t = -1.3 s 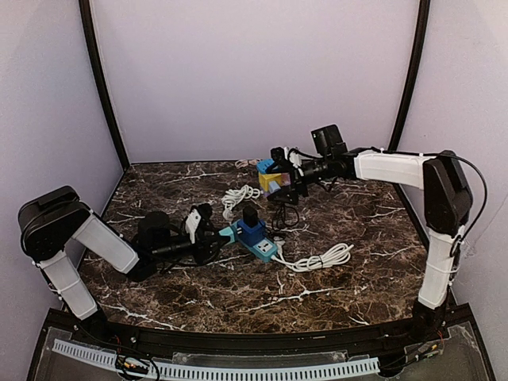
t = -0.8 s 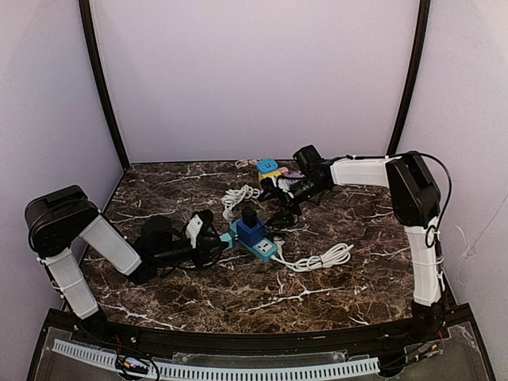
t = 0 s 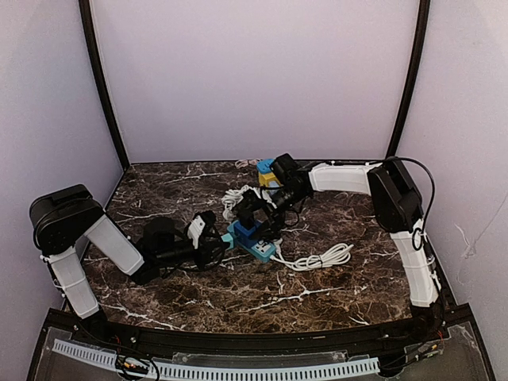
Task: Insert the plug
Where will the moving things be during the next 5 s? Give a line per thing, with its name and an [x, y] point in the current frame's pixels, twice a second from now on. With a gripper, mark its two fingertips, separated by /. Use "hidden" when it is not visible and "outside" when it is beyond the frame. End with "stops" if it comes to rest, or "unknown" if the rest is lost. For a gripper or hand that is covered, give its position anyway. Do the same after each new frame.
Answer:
small teal plug: [227, 240] [226, 242] [226, 243] [227, 242] [230, 239] [235, 236] [239, 234] [242, 234] [240, 238] [238, 242] [237, 244]
teal power strip with blue cube socket: [252, 240] [252, 245] [254, 247] [255, 247] [256, 246] [259, 243] [262, 241] [265, 241] [263, 245] [261, 250] [260, 252]
bundled white power cord: [317, 259] [311, 267] [311, 273] [310, 277] [310, 277] [312, 277] [314, 279] [316, 280] [315, 281] stops
robot's left gripper: [224, 238]/[227, 243] [222, 239]/[226, 244] [223, 238]/[226, 244] [226, 239]/[229, 245] [229, 237]/[232, 243] [234, 234]/[237, 240] [241, 231]/[243, 237] [244, 231]/[246, 237] [249, 232]/[251, 240] [245, 233]/[249, 254] [221, 224]/[227, 247]
robot's right gripper: [249, 239]/[238, 218] [251, 240]/[243, 226] [254, 244]/[247, 229] [252, 241]/[247, 226] [252, 240]/[247, 225] [253, 238]/[249, 223] [258, 237]/[253, 222] [260, 236]/[255, 222] [261, 240]/[257, 225] [258, 248]/[253, 232] [266, 253]/[265, 226]

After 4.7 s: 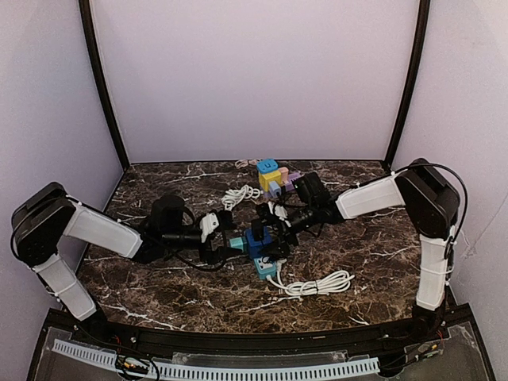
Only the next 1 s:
robot's left gripper: [236, 228]/[241, 251] [193, 214]/[206, 236] [105, 210]/[129, 213]
robot's right gripper: [259, 254]/[254, 228] [283, 234]/[293, 207] [376, 197]/[403, 199]

